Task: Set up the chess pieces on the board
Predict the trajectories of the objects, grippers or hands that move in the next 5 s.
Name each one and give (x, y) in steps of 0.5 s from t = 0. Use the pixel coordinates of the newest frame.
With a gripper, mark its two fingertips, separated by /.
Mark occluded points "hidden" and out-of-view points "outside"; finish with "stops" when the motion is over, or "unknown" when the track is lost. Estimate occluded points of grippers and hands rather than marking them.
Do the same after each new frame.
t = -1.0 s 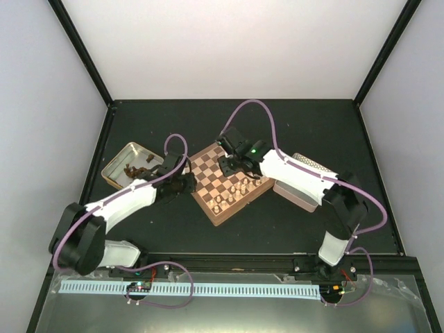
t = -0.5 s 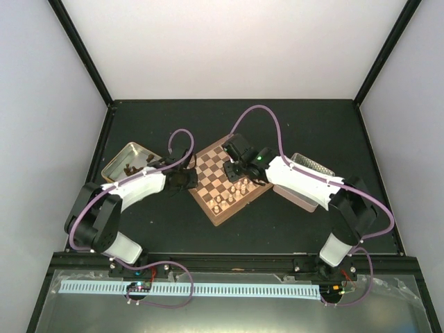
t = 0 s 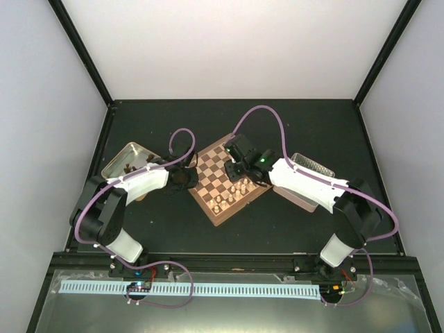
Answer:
left gripper: (196, 183)/(195, 180) (206, 181)/(206, 178) (216, 179)/(216, 176) (219, 176)/(220, 173) (216, 177)/(219, 171) (202, 179)/(206, 169) (180, 184)/(180, 170) (173, 189)/(171, 176) stops
right gripper: (229, 176)/(232, 180) (225, 176)/(227, 181) (220, 176)/(222, 182) (219, 177)/(219, 181) (221, 175)/(220, 178) (220, 178)/(220, 181) (219, 188)/(221, 191) (221, 193)/(224, 195) stops

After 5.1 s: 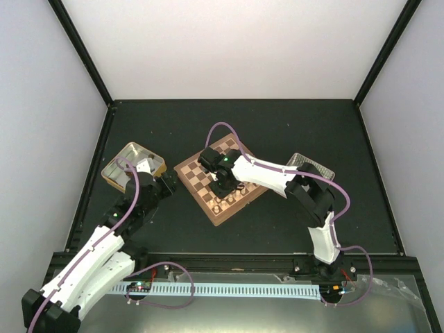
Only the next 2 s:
left gripper: (174, 189)/(172, 176) (175, 189)/(172, 175) (175, 188)/(174, 174) (174, 182)/(174, 167) (166, 172)/(167, 154)
right gripper: (220, 191)/(223, 194) (220, 191)/(224, 195) (219, 190)/(224, 194) (229, 181)/(233, 188) (264, 175)/(267, 183)

